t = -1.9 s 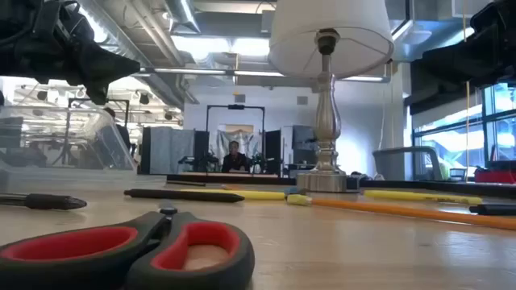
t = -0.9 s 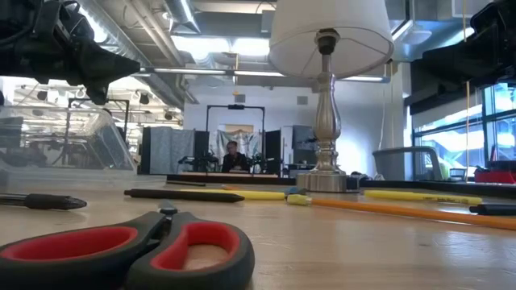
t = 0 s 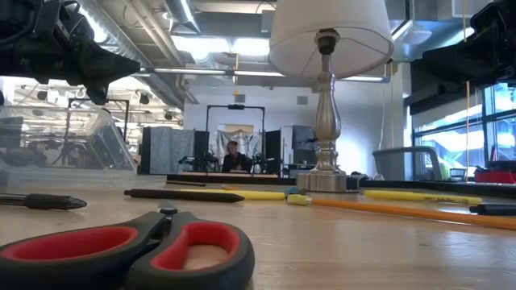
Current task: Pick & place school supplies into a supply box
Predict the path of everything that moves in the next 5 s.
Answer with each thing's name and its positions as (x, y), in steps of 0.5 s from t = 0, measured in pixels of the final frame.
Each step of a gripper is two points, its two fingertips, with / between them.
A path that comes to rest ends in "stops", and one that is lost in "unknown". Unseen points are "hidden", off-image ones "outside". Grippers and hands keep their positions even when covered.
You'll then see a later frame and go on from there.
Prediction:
robot's left gripper: (140, 68)/(140, 68) (140, 68)/(140, 68) (140, 68)/(140, 68) (139, 43)/(139, 43) outside outside (192, 57)/(191, 57) (192, 89)/(190, 83) (194, 97)/(190, 73) (133, 139)/(112, 130) (68, 185)/(43, 189)

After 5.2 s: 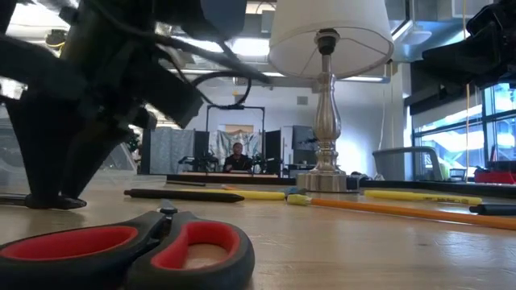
black pen with rubber grip: (28, 201) (31, 201) (33, 201) (61, 117) (89, 32) (115, 70) (59, 111) (53, 150) (54, 170) (57, 181) (59, 185)
robot's left gripper: (64, 198)/(39, 203) (40, 218)/(27, 220) (41, 207)/(35, 208) (89, 134)/(85, 132) (129, 31)/(128, 29) (147, 72)/(146, 71) (89, 124)/(88, 124) (80, 154)/(78, 154) (80, 168)/(75, 167) (70, 158)/(63, 156) (94, 79)/(92, 76)

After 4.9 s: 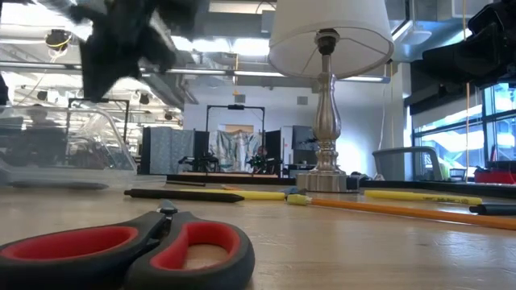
robot's left gripper: (89, 99)/(86, 96) outside (22, 25)/(11, 12) outside outside outside outside outside outside outside (172, 15)/(171, 12)

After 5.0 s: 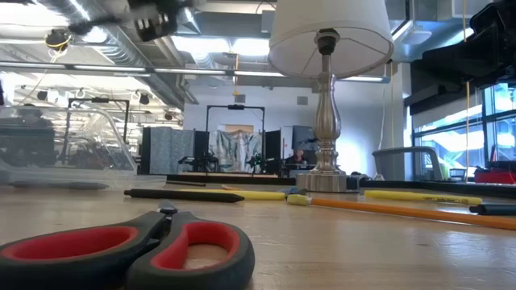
gray marker with black cap: (119, 18) (92, 83) (73, 99) (67, 116) (52, 139) (41, 164) (39, 181) (37, 185) (34, 181) (34, 175) (34, 177)
clear plastic supply box: (61, 148) (61, 148) (61, 148) (61, 148) (64, 151) (67, 162) (68, 167) (68, 168) (68, 165) stops
robot's left gripper: (172, 15)/(171, 12) (124, 87)/(123, 86) (109, 111)/(108, 110) (97, 133)/(95, 132) (65, 150)/(64, 149) (63, 178)/(62, 177) (64, 194)/(61, 193) (59, 194)/(50, 192) (55, 186)/(51, 185) (77, 169)/(75, 169) (180, 88)/(180, 80)

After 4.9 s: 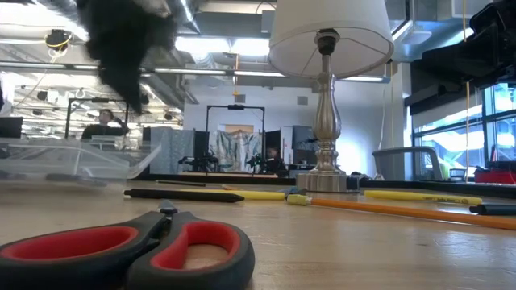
solid black click pen: (184, 195) (184, 195) (184, 195) (184, 195) (184, 195) (182, 195) (174, 169) (163, 127) (151, 85) (39, 137) (31, 160)
robot's left gripper: (144, 113)/(146, 108) (225, 86)/(226, 75) (235, 88)/(235, 78) (190, 156)/(187, 153) (167, 172)/(162, 172) (153, 199)/(147, 201) (146, 206)/(145, 206) (166, 146)/(165, 145) (122, 88)/(122, 88) (4, 131)/(3, 131) outside

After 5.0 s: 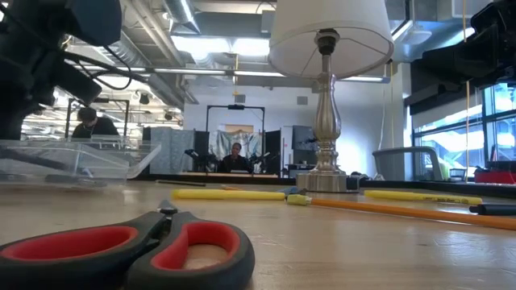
solid black click pen: (31, 160) (30, 167) (29, 176) (29, 180) stops
robot's left gripper: outside outside outside (52, 137)/(46, 134) (225, 117)/(225, 113) (248, 131)/(250, 128) (246, 136)/(250, 129) (219, 157)/(223, 158) (210, 182)/(211, 182) (198, 209)/(198, 211) (191, 191)/(191, 191)

